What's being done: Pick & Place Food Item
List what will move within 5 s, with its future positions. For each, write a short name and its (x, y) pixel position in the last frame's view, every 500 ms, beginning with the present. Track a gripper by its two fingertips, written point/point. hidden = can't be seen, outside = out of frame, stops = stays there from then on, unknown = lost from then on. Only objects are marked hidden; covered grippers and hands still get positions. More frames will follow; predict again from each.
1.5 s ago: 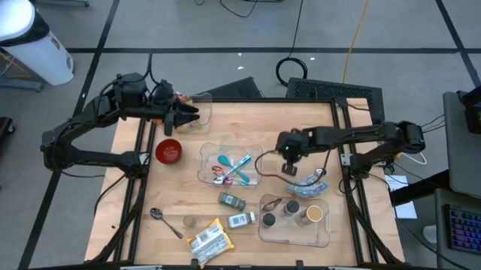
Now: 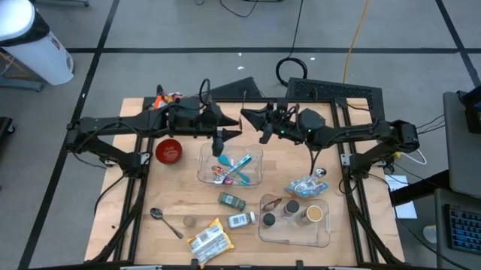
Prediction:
iridescent purple spoon: (242, 111) (242, 111) (241, 112) (241, 113) (234, 116) (227, 124) (224, 134) (225, 143) stops
robot's left gripper: (240, 123)/(242, 132) (243, 119)/(246, 128) (244, 122)/(246, 127) (244, 123)/(244, 124) (236, 123)/(236, 124) (219, 133)/(219, 134) (218, 152)/(218, 152) (216, 157)/(216, 157) stops
robot's right gripper: (241, 111)/(241, 111) (241, 110)/(241, 110) (240, 110)/(240, 110) (240, 111)/(240, 111) (239, 114)/(241, 109) (242, 121)/(245, 108) (237, 138)/(237, 125) (236, 143)/(234, 133) (234, 138)/(233, 133) stops

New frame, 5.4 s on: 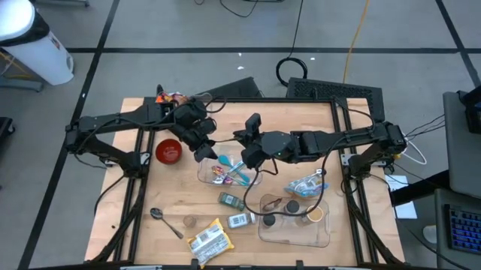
iridescent purple spoon: (224, 141) (225, 140) (227, 143) (228, 146) (226, 152) (224, 158) (222, 164) (217, 164) (222, 165) (225, 171) (227, 175)
robot's left gripper: (217, 158)/(217, 158) (217, 154)/(217, 155) (218, 155)/(218, 155) (222, 153)/(222, 155) (227, 149)/(226, 152) (231, 131)/(229, 135) (214, 105)/(211, 110) (210, 104)/(207, 110) (212, 107)/(209, 112) (212, 109)/(209, 115) (202, 109)/(199, 115)
robot's right gripper: (235, 136)/(234, 133) (236, 137)/(236, 135) (237, 141)/(237, 139) (238, 143)/(238, 141) (239, 146)/(239, 145) (240, 155)/(240, 154) (237, 165)/(237, 163) (231, 165)/(231, 164) (235, 168)/(235, 166) (233, 169)/(234, 165) (227, 160)/(228, 152)

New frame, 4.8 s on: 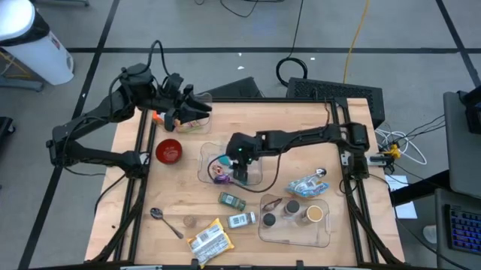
blue candy bag: (307, 187) (307, 187) (307, 187) (307, 187) (307, 187) (307, 187) (307, 185) (283, 167) (266, 162) (260, 165) (256, 169)
robot's left gripper: (212, 110)/(209, 115) (181, 111)/(177, 118) (176, 124)/(174, 131) (198, 134)/(198, 141) (202, 141)/(201, 148) (202, 143)/(201, 150) (202, 142)/(202, 149) (205, 137)/(204, 144) (227, 143)/(225, 151) (246, 150)/(244, 158) (254, 152)/(252, 160)
robot's right gripper: (230, 168)/(231, 160) (226, 150)/(227, 142) (252, 160)/(252, 151) (291, 189)/(289, 181) (301, 197)/(300, 189) (303, 197)/(304, 190) (304, 193)/(304, 192) (289, 165)/(289, 165) (271, 155)/(271, 155) (260, 160)/(260, 160) (258, 166)/(258, 166)

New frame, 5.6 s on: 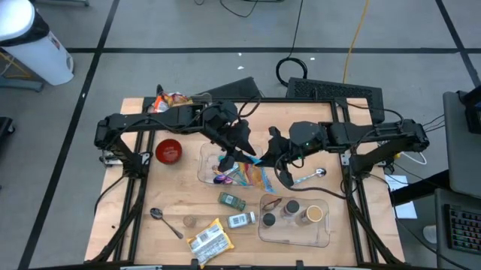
blue candy bag: (253, 173) (252, 170) (251, 162) (237, 134) (214, 108) (197, 103) (195, 108) (198, 112) (199, 114) stops
robot's left gripper: (255, 155)/(253, 163) (252, 161)/(252, 162) (251, 157)/(251, 157) (241, 130)/(241, 131) (217, 100)/(217, 100) (197, 82)/(197, 82) (198, 93)/(198, 93) (202, 103)/(202, 103) (200, 104)/(201, 103) (199, 106)/(205, 104) (198, 94)/(203, 93)
robot's right gripper: (255, 165)/(255, 165) (255, 164)/(255, 164) (255, 159)/(254, 156) (256, 134)/(257, 124) (277, 98)/(280, 88) (278, 107)/(282, 99) (275, 110)/(278, 103) stops

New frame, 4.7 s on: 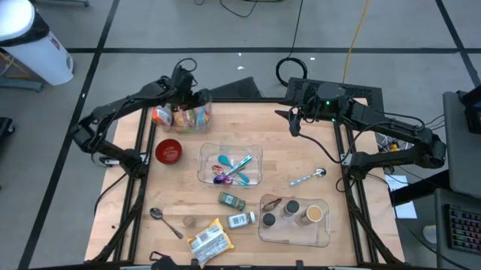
robot's left gripper: (200, 105)/(206, 103) (196, 88)/(201, 88) (204, 95)/(205, 102) (212, 119)/(210, 128) (221, 135)/(220, 144) (197, 181)/(196, 189) (184, 200)/(183, 210) (188, 211)/(187, 221) (190, 206)/(192, 216) (186, 209)/(188, 220) (187, 203)/(191, 223)
robot's right gripper: (275, 111)/(278, 103) (275, 111)/(278, 103) (273, 103)/(276, 96) (270, 104)/(272, 99) (263, 140)/(265, 131) (257, 153)/(260, 144) (258, 152)/(261, 144) (260, 167)/(261, 158) (263, 176)/(264, 167) stops

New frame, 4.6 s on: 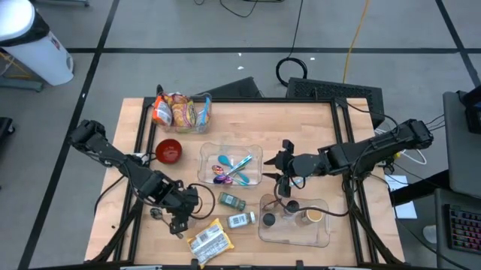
robot's left gripper: (186, 208)/(187, 221) (188, 204)/(191, 224) (190, 218)/(190, 237) (198, 225)/(198, 244) (195, 214)/(195, 234) (192, 213)/(192, 233) (191, 213)/(191, 232) (191, 215)/(190, 234) (190, 216)/(189, 234) (190, 219)/(190, 229) (189, 215)/(190, 225)

